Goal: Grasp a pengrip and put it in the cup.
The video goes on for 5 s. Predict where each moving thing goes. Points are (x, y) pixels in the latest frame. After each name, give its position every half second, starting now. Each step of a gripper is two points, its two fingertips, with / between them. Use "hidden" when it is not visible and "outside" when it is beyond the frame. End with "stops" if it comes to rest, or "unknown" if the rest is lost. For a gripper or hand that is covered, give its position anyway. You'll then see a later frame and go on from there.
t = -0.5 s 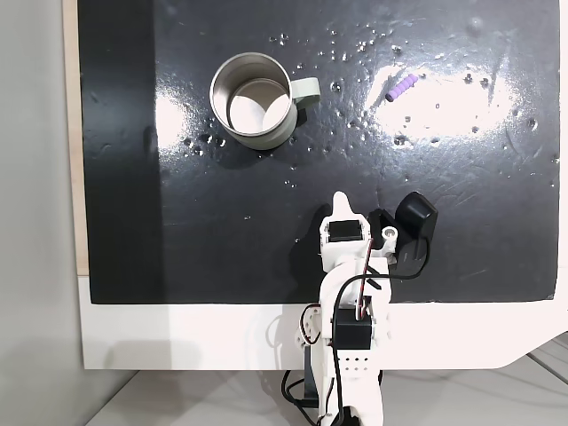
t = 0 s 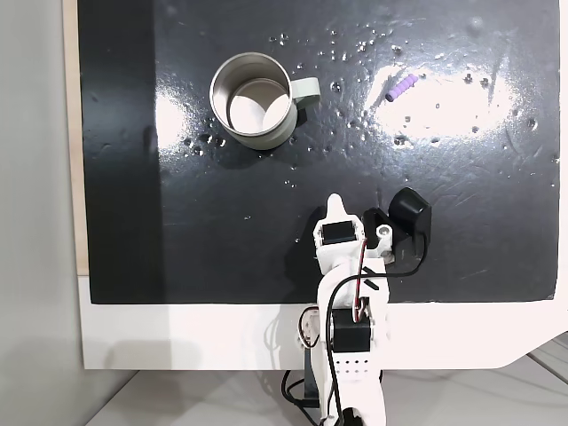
gripper: (344, 196)/(344, 196) (348, 175)/(348, 175) (409, 105)/(408, 103) (429, 78)/(415, 48) (431, 94)/(416, 62) (420, 87)/(404, 56) (413, 88)/(403, 71) (413, 86)/(410, 82) (409, 77)/(408, 74) (377, 61)/(376, 58) (290, 52)/(290, 50)

